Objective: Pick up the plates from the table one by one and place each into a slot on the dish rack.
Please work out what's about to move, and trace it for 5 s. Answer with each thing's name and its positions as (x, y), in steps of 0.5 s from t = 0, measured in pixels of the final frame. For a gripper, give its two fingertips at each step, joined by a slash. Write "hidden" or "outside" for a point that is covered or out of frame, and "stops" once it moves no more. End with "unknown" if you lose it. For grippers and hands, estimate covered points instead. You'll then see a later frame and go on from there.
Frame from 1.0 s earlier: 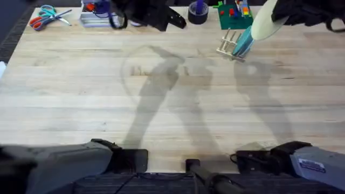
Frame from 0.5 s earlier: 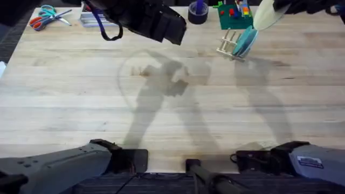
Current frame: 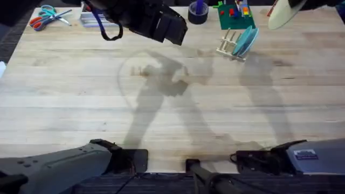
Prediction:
cream plate: (287, 8) (283, 9) (284, 8) (281, 8) (260, 16) (248, 24) (242, 31) (238, 35) (236, 38) stops
robot's right gripper: (300, 4)/(300, 4) (293, 5)/(293, 5) (295, 5)/(295, 5) (292, 3)/(292, 3) (267, 9)/(267, 9) (258, 13)/(258, 13) (251, 20)/(251, 20) (246, 25)/(246, 25) (242, 31)/(242, 31) (241, 31)/(243, 31) (238, 30)/(245, 32)

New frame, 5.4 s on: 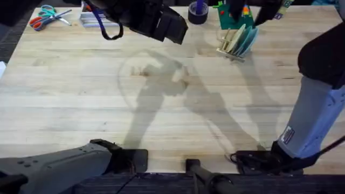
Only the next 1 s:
robot's right gripper: (241, 20)/(256, 23) outside/(269, 3) (263, 3)/(309, 7)

